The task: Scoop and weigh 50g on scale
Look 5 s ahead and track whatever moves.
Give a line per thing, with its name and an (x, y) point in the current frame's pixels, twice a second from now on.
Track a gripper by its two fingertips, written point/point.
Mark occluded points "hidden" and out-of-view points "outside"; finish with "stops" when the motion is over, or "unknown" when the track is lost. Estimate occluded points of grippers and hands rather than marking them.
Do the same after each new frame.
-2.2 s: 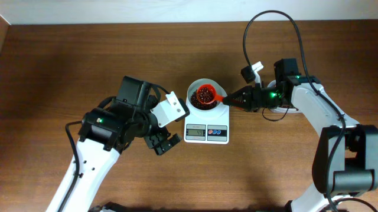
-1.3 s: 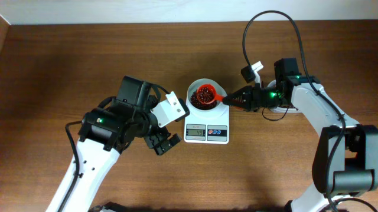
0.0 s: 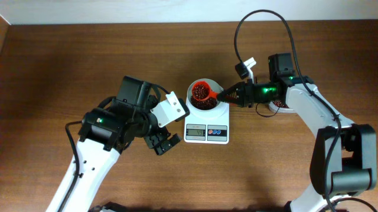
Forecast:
red measuring scoop: (214, 94) (220, 91) (223, 91) (223, 90) (223, 90) (222, 90) (220, 90) (218, 90) (260, 82) (306, 101) (308, 100)
robot's right gripper: (218, 97)/(218, 97) (224, 94)/(224, 94) (225, 93)/(225, 93) (226, 93)/(226, 93) (225, 92)/(225, 92) (225, 93)/(225, 92) (223, 93)/(223, 93) (220, 93)/(220, 93) (261, 79)/(261, 79) (307, 106)/(308, 106) (305, 100)/(305, 100)

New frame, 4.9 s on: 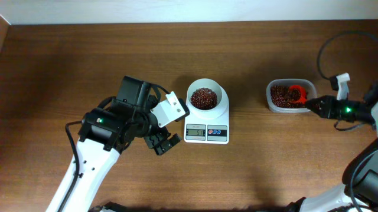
red measuring scoop: (307, 101) (310, 95) (288, 91) (250, 86) (220, 84) (216, 88) (211, 94) (211, 97) (217, 95) (220, 94) (220, 92)
robot's right gripper: (305, 103)/(305, 104) (307, 98)/(307, 97) (309, 94)/(310, 94) (276, 75)/(276, 75) (221, 90)/(221, 90) (217, 91)/(217, 91) (214, 94)/(214, 94) (209, 104)/(210, 104) (223, 98)/(223, 98) (224, 96)/(224, 96) (224, 94)/(224, 94)

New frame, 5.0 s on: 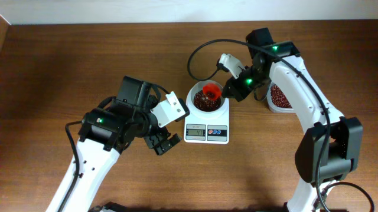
red measuring scoop: (220, 92) (219, 93) (218, 89) (219, 87) (214, 89) (241, 84) (292, 89) (305, 92) (293, 104) (273, 139) (272, 145)
robot's right gripper: (224, 94)/(224, 94) (221, 95)/(222, 95) (222, 95)/(222, 95) (224, 94)/(224, 94) (215, 91)/(215, 91) (228, 87)/(228, 87) (309, 96)/(309, 96) (312, 85)/(312, 85) (296, 105)/(296, 105) (258, 152)/(258, 152) (282, 151)/(286, 154)

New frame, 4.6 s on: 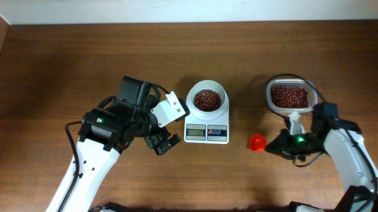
red measuring scoop: (269, 147) (273, 145) (277, 144) (276, 157) (275, 162) stops
robot's right gripper: (266, 150)/(266, 150) (282, 151)/(287, 155) (278, 145)/(299, 158) (285, 139)/(299, 159) (297, 103)/(306, 112) (270, 95)/(291, 89) (280, 100)/(311, 91) (274, 117)/(308, 103) (268, 126)/(303, 113) (270, 131)/(306, 119) (273, 125)/(309, 117)

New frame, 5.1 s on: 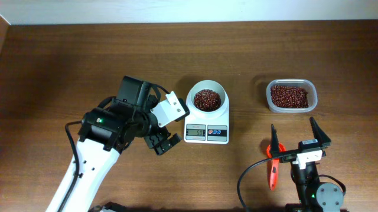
robot's left gripper: (165, 112)/(180, 140) (165, 112)/(180, 140) (165, 112)/(180, 140) (165, 112)/(180, 140) (165, 112)/(180, 140) (165, 112)/(180, 140) (165, 112)/(180, 140) (165, 112)/(180, 140) (158, 126)/(174, 154) (122, 124)/(149, 147) (112, 132)/(145, 141)
robot's right gripper: (274, 124)/(310, 118) (275, 124)/(310, 119) (271, 130)/(304, 124) (273, 129)/(305, 126) stops

